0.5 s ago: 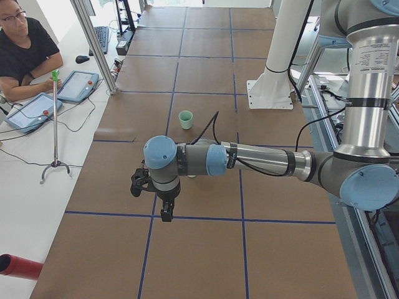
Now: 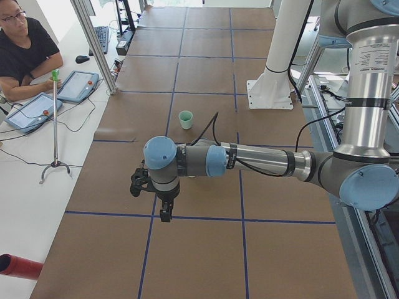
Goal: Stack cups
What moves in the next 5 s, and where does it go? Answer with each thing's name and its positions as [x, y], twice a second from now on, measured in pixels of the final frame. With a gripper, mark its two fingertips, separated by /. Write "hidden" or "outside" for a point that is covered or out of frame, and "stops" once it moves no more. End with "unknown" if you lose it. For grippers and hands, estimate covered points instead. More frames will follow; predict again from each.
light green cup: [191, 168] [191, 168] [191, 168] [191, 168] [191, 168] [191, 168] [191, 168] [191, 168] [189, 154] [186, 132] [183, 110]
robot gripper: [165, 222]/[167, 214] [165, 213]/[167, 206] [165, 205]/[166, 197] [172, 197]/[173, 189] [186, 188]/[186, 180] [192, 185]/[193, 177] [194, 184]/[194, 177] [195, 181]/[194, 176] [193, 164]/[192, 160] [191, 139]/[189, 135] [188, 114]/[186, 111]

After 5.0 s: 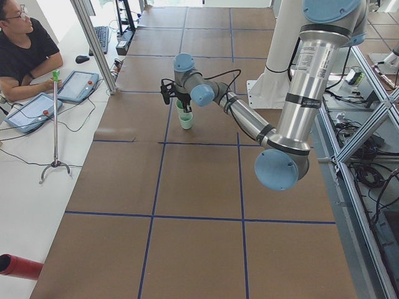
light green cup: [183, 109] [182, 109] [182, 109] [183, 111] [184, 114] [186, 117] stops
robot gripper: [188, 113]/[186, 110] [187, 112]/[186, 109] [187, 112]/[185, 109] [186, 113]/[185, 109] [186, 115]/[185, 111] [186, 117]/[185, 112] [174, 141]/[174, 135] [171, 168]/[171, 161] [171, 195]/[172, 187] [171, 220]/[172, 212] [170, 217]/[171, 209]

